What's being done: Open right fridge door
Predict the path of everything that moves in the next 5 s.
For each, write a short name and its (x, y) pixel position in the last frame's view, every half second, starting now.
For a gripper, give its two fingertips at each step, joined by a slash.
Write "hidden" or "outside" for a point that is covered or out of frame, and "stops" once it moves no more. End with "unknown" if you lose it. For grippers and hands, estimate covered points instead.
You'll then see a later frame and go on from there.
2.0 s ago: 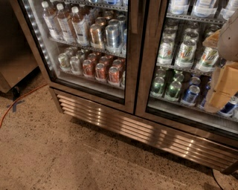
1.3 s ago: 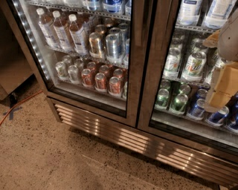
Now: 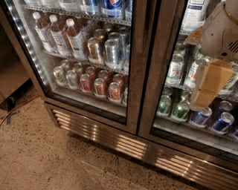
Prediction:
steel-framed glass fridge door: (195, 82) (195, 82) (195, 82) (195, 82) (195, 82) (195, 82) (195, 82) (195, 82) (195, 82) (194, 81) (191, 77)
robot gripper: (187, 41)/(194, 109) (183, 48)/(191, 113) (178, 59)/(186, 119) (174, 69)/(182, 124) (174, 70)/(187, 123) (174, 71)/(193, 123) (172, 70)/(194, 122) (172, 73)/(196, 128) (174, 88)/(200, 145) (173, 88)/(201, 145) (169, 88)/(204, 144)

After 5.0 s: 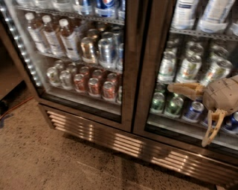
steel-framed glass fridge door: (191, 77) (185, 74) (183, 72) stops
robot gripper: (169, 88)/(204, 144) (161, 86)/(193, 138) (162, 100)/(190, 158) (165, 93)/(194, 157) (174, 84)/(205, 157) (162, 86)/(194, 159) (156, 86)/(185, 161) (154, 87)/(176, 163) (152, 88)/(167, 166) (152, 87)/(166, 165) (154, 87)/(163, 165)

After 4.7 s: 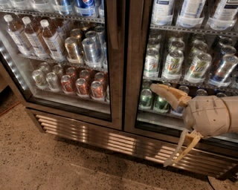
steel-framed glass fridge door: (183, 72) (183, 72) (183, 72) (184, 75) (184, 82) (184, 82) (184, 82) (184, 82) (184, 82) (184, 82) (189, 85)
robot gripper: (152, 87)/(165, 165) (156, 87)/(163, 164) (154, 88)/(162, 161) (150, 89)/(162, 158) (150, 89)/(162, 158) (151, 81)/(163, 157) (152, 73)/(165, 156) (153, 66)/(165, 152) (152, 60)/(163, 140) (152, 54)/(160, 129) (154, 50)/(159, 121)

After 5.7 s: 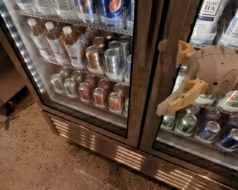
steel-framed glass fridge door: (197, 90) (197, 90) (197, 90) (196, 89) (194, 88) (191, 86) (189, 85) (189, 85) (189, 84) (189, 83) (188, 81)
robot gripper: (160, 46)/(158, 112) (160, 46)/(148, 96) (160, 46)/(143, 77) (157, 46)/(145, 70) (151, 48)/(144, 70) (144, 59)/(142, 69) (142, 63)/(142, 69) (142, 64)/(142, 70) (143, 65)/(143, 71) (143, 61)/(146, 85) (145, 50)/(157, 115)

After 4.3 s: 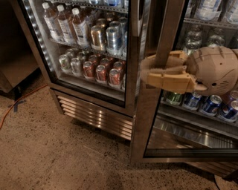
robot gripper: (142, 65)/(142, 75) (144, 54)/(153, 105) (146, 50)/(158, 115) (156, 47)/(167, 113) (184, 39)/(192, 109) (181, 47)/(188, 114) (178, 54)/(185, 120) (183, 59)/(189, 123) (200, 58)/(206, 123) (195, 58)/(192, 123) (190, 57)/(177, 123)

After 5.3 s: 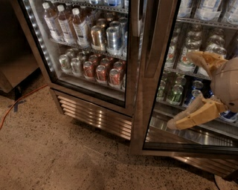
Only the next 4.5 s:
steel-framed glass fridge door: (188, 81) (188, 81) (188, 81) (188, 83) (188, 84) (188, 85) (188, 85) (186, 80) (185, 75) (193, 80)
robot gripper: (188, 55)/(168, 125) (192, 57)/(173, 129) (193, 65)/(174, 139) (193, 76)/(174, 148) (190, 84)/(171, 145) (180, 98)/(172, 125) (176, 109)/(176, 112) (176, 109)/(176, 112) (176, 110)/(176, 113) (176, 112)/(175, 115)

